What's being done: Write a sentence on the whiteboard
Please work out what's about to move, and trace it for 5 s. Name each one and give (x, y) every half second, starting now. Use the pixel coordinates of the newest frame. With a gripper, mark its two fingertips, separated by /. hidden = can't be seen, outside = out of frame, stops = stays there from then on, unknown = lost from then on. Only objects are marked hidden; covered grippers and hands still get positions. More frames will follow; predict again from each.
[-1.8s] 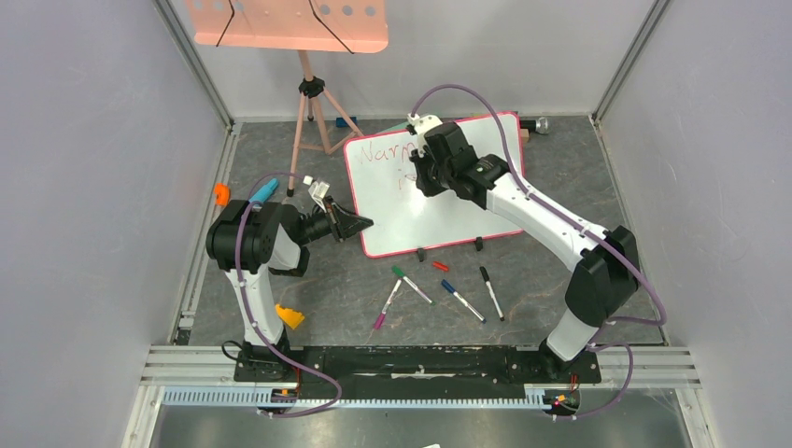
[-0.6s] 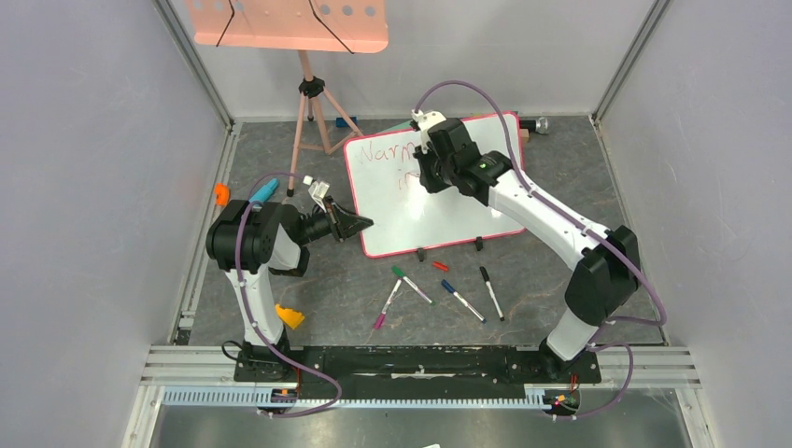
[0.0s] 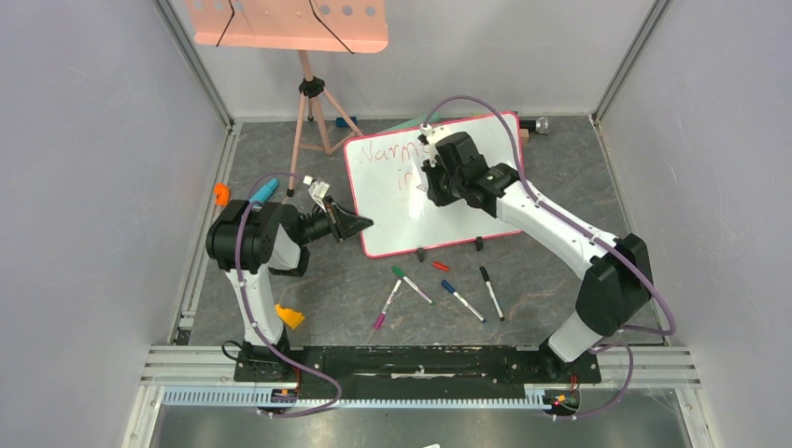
red whiteboard marker: (427, 191) (433, 184) (441, 188) (440, 192) (432, 196) (423, 200) (418, 201) (415, 202) (414, 208) stops
robot's right gripper: (433, 193)/(433, 192) (437, 188)/(438, 188) (451, 192)/(452, 192) (443, 190)/(444, 190) (438, 202)/(438, 201) (431, 204)/(432, 204) (415, 204)/(415, 203) (417, 204)/(417, 204) (416, 208)/(416, 208) (419, 219)/(419, 219) (415, 209)/(415, 209)

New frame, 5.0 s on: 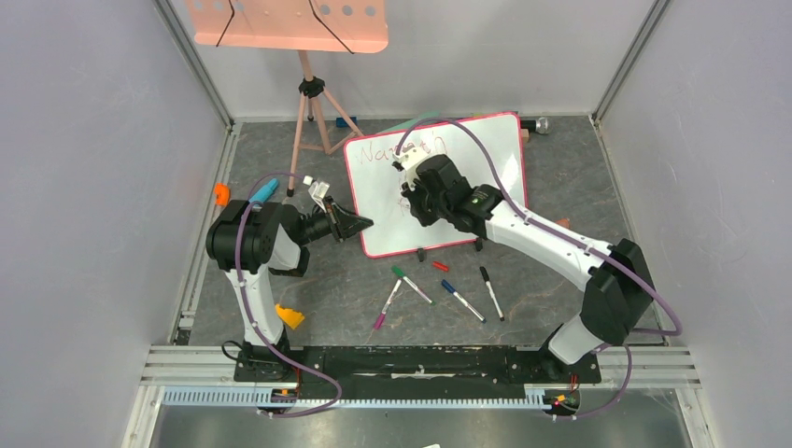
robot's right gripper: (415, 209)/(415, 209) (413, 211)/(414, 211) (416, 208)/(416, 208) (421, 206)/(421, 206) (421, 189)/(421, 188) (422, 193)/(422, 193) (422, 193)/(423, 193) (422, 195)/(423, 194) (421, 197)/(422, 196) (420, 202)/(420, 202) (422, 209)/(423, 209)

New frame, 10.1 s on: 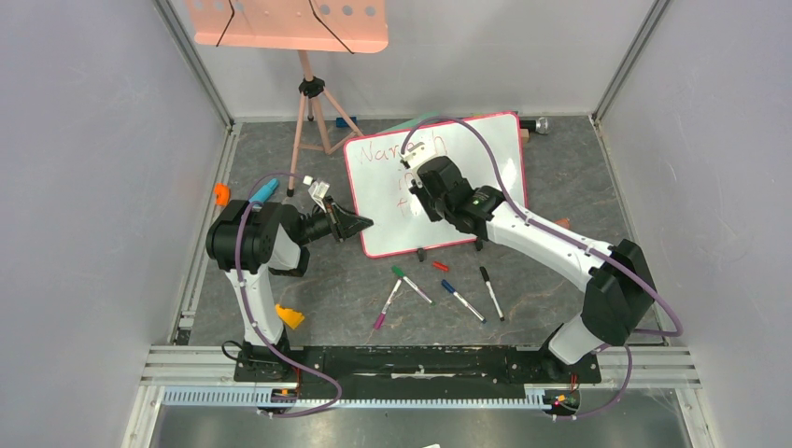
robot's right gripper: (432, 200)/(432, 200) (433, 200)/(434, 200) (432, 198)/(432, 198) (434, 204)/(435, 204) (435, 206)/(435, 206) (438, 217)/(438, 217) (438, 210)/(438, 210) (439, 207)/(439, 207) (439, 208)/(440, 208) (444, 203)/(444, 203) (440, 202)/(440, 202)

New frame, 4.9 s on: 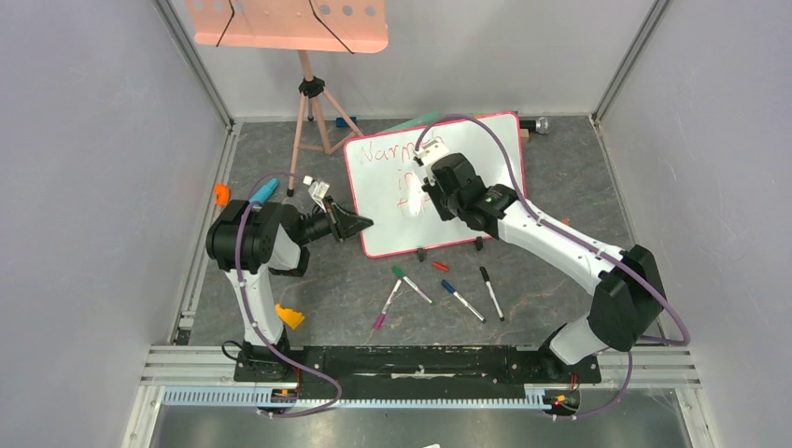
red whiteboard marker: (438, 202) (438, 208) (442, 210) (447, 206) (445, 202) (446, 208) (446, 202) (450, 198) (453, 204) stops
robot's right gripper: (442, 201)/(442, 201) (440, 208)/(440, 208) (446, 211)/(447, 211) (447, 204)/(447, 204) (449, 199)/(449, 199) (451, 206)/(451, 206) (450, 204)/(451, 203) (454, 198)/(454, 197) (456, 203)/(456, 203) (456, 208)/(457, 207) (462, 201)/(462, 201)

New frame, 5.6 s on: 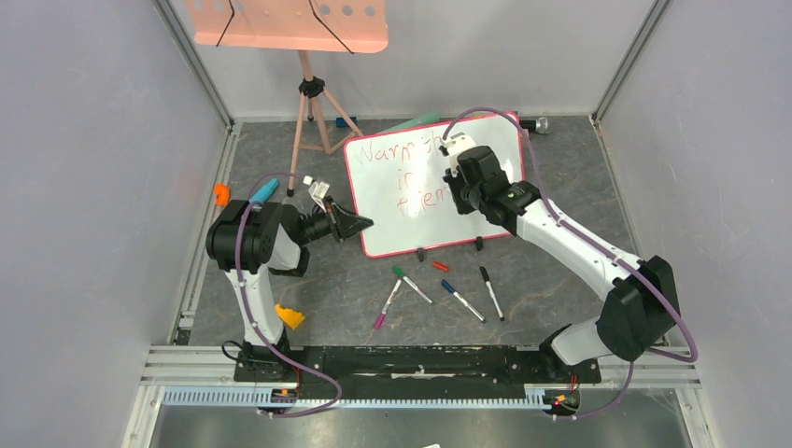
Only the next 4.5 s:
robot's right gripper: (458, 196)/(458, 196) (461, 208)/(462, 208) (460, 188)/(460, 187) (463, 198)/(463, 198) (465, 202)/(466, 202) (468, 202)/(468, 201) stops

